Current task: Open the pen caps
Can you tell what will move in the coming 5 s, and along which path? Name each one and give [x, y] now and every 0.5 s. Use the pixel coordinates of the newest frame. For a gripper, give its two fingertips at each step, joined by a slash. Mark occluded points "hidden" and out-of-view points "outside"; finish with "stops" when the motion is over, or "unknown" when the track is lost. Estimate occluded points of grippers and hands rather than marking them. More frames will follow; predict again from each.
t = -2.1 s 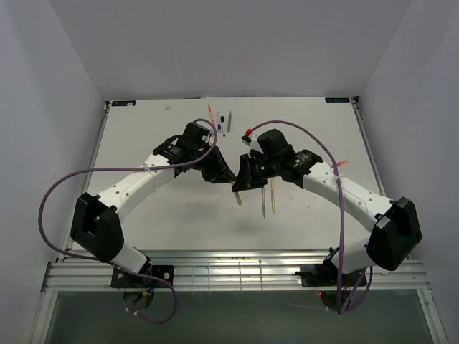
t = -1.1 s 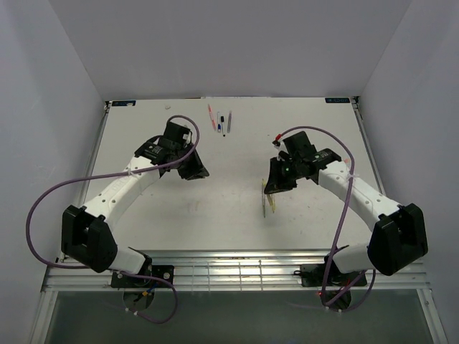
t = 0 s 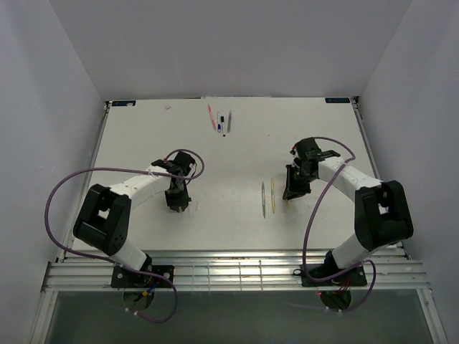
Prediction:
orange highlighter: hidden hidden hidden [335, 166] [335, 166] [335, 166] [334, 166] [331, 167] [284, 176] [249, 184] [241, 187]
translucent orange cap: hidden hidden hidden hidden [344, 162] hidden hidden hidden [254, 171] [247, 174] [238, 177]
robot's left gripper: [179, 210]/[182, 210] [179, 214]/[186, 213] [177, 216]/[188, 212] [178, 215]/[190, 211] [184, 194]/[197, 190] [195, 179]/[207, 175] [196, 179]/[208, 176] [196, 180]/[209, 177] [214, 169]/[227, 163] [225, 179]/[237, 170] [232, 181]/[243, 173]
robot's right gripper: [285, 198]/[286, 198] [283, 198]/[285, 199] [281, 199]/[283, 199] [280, 195]/[288, 196] [309, 143]/[321, 148] [327, 158]/[337, 165] [326, 168]/[332, 172] [327, 174]/[328, 174] [269, 171]/[270, 171] [248, 195]/[248, 195] [241, 196]/[241, 196]

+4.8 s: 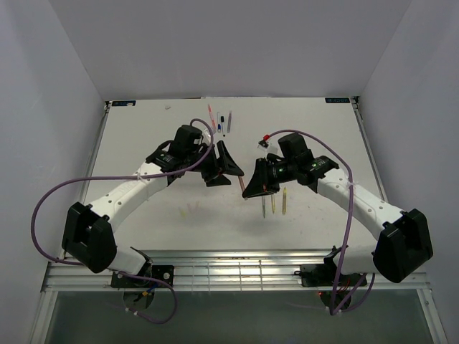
orange highlighter: [242, 186] [238, 187] [237, 188] [236, 188] [260, 193] [292, 187] [303, 192] [300, 194] [298, 195] [297, 198] [295, 200]
translucent orange cap: [240, 177] [235, 178] [234, 178] [233, 178] hidden hidden [203, 203] stops
robot's left gripper: [231, 182]/[243, 173] [234, 179]/[241, 173] [237, 176]/[239, 174] [236, 174]/[238, 173] [223, 150]/[225, 148] [199, 189]/[201, 188] [204, 204]/[207, 203] [203, 205]/[205, 205] [201, 208]/[206, 208] [200, 209]/[207, 208] [202, 201]/[212, 199]
robot's right gripper: [243, 195]/[243, 195] [240, 196]/[240, 196] [233, 192]/[237, 193] [234, 191]/[234, 191] [254, 209]/[255, 209] [291, 191]/[292, 191] [301, 197]/[302, 197] [299, 198]/[300, 199] [297, 199]/[298, 199] [296, 202]/[298, 202] [293, 203]/[299, 205]

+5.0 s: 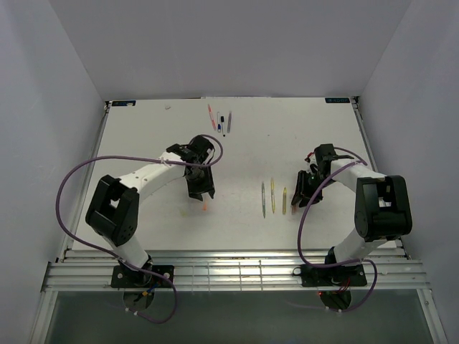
robot's left gripper: [202, 199]/[212, 197] [215, 151]/[225, 148] [193, 123]/[199, 120] [207, 112]/[213, 110] [207, 117]/[213, 115] [207, 117]/[214, 116] [207, 120]/[214, 119] [206, 122]/[212, 121] [207, 122]/[208, 122] [197, 111]/[198, 111] [230, 174]/[231, 174]
robot's right gripper: [293, 203]/[299, 205] [292, 181]/[303, 184] [286, 179]/[300, 183] [279, 173]/[292, 176] [280, 181]/[294, 184] [281, 181]/[294, 184] [281, 184]/[295, 187] [282, 183]/[295, 186] [283, 183]/[296, 186] [281, 182]/[294, 185] [257, 171]/[265, 176]

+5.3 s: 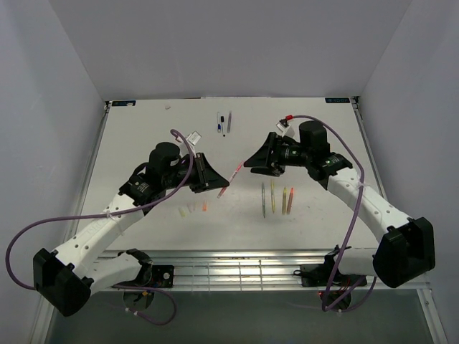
slim pink pen: [230, 180] [230, 181] [230, 184] [229, 183] [228, 178] [234, 138] [253, 171] [292, 187] [301, 198] [303, 204] [301, 205]
translucent pink cap: [220, 194] [221, 194] [223, 200] [222, 199] [223, 195] [220, 212] [208, 213] hidden [176, 221] [177, 219] [178, 218]
robot's left gripper: [228, 183]/[228, 183] [229, 183]/[230, 183] [226, 186]/[232, 184] [225, 192]/[230, 190] [227, 195]/[228, 195] [224, 208]/[224, 208] [209, 209]/[210, 208] [185, 211]/[186, 210] [172, 218]/[173, 218] [176, 217]/[177, 217] [174, 217]/[181, 212]
robot's right gripper: [243, 164]/[250, 169] [230, 167]/[234, 171] [229, 171]/[230, 172] [229, 170]/[229, 171] [227, 170]/[228, 170] [235, 126]/[235, 127] [252, 163]/[253, 164] [292, 182]/[293, 182] [305, 196]/[306, 196] stops

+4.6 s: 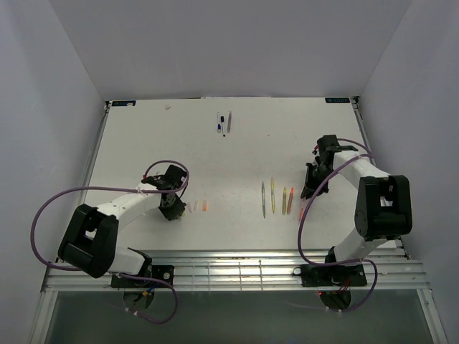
slim pink pen: [303, 204] [301, 205] [292, 203] stops
robot's left gripper: [175, 217]/[178, 214] [174, 217]/[182, 211] [171, 219]/[182, 211] [181, 167]/[195, 157] [204, 121]/[219, 118] [207, 122]/[220, 122] [208, 123]/[219, 122] [209, 124]/[220, 124] [212, 128]/[221, 128] [213, 128]/[215, 128] [206, 127]/[208, 127]
robot's right gripper: [303, 197]/[304, 198] [301, 198]/[305, 199] [299, 197]/[309, 200] [303, 183]/[324, 188] [301, 182]/[324, 185] [296, 174]/[316, 176] [295, 172]/[312, 174] [295, 174]/[310, 176] [295, 175]/[310, 177] [296, 178]/[311, 180] [293, 181]/[307, 183]

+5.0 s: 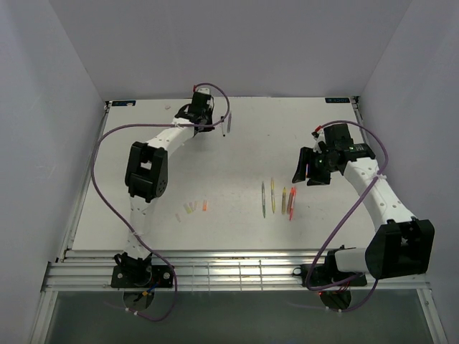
white marker with blue tip: [214, 118] [222, 141] [233, 176] [233, 177] [232, 174] [239, 135] [273, 165] [310, 196] [315, 199] [311, 203] [308, 206]
blue marker cap: hidden [218, 150] [227, 185] [228, 186] [228, 186] [226, 205] [201, 200] hidden hidden [174, 220] hidden
robot's left gripper: [206, 127]/[208, 127] [218, 150]/[220, 150] [227, 186]/[228, 185] [228, 186]/[230, 185] [229, 187]/[230, 186] [227, 206]/[228, 205] [200, 197]/[202, 196] [176, 214]/[178, 212] [171, 220]/[173, 219] [174, 218]/[176, 217] [177, 214]/[181, 212]
robot's right gripper: [293, 181]/[307, 183] [274, 179]/[283, 184] [243, 169]/[249, 174] [227, 172]/[230, 175] [224, 173]/[225, 174] [231, 130]/[232, 131] [271, 166]/[272, 166] [307, 195]/[308, 196] [312, 198]/[314, 199] [309, 203]/[310, 204] [306, 206]/[307, 206]

